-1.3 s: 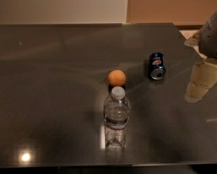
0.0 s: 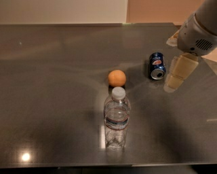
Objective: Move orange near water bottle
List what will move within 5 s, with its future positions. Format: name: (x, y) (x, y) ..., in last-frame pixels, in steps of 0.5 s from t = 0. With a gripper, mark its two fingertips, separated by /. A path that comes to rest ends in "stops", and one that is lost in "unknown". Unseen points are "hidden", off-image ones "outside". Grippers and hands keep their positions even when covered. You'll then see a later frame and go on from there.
orange: (117, 79) (117, 79) (117, 79) (117, 79) (117, 79) (117, 79) (117, 79) (117, 79) (117, 78) (121, 79) (126, 83)
robot gripper: (168, 42)/(168, 90) (157, 44)/(156, 87) (149, 47)/(146, 86) (141, 50)/(139, 87) (133, 54)/(132, 89) (124, 57)/(123, 91) (120, 58)/(119, 92) (115, 68)/(116, 86) (114, 71)/(115, 84) (117, 72)/(119, 87) (122, 74)/(127, 91)

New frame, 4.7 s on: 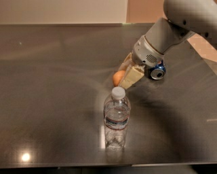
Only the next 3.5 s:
orange: (122, 80) (128, 85) (133, 93) (135, 101) (136, 105) (136, 108) stops
robot gripper: (118, 72)/(121, 87) (123, 77)/(129, 94) (127, 85)/(134, 103) (129, 92)/(135, 111) (129, 95)/(137, 115) (129, 98)/(137, 117) (127, 93)/(144, 126) (127, 88)/(151, 136)

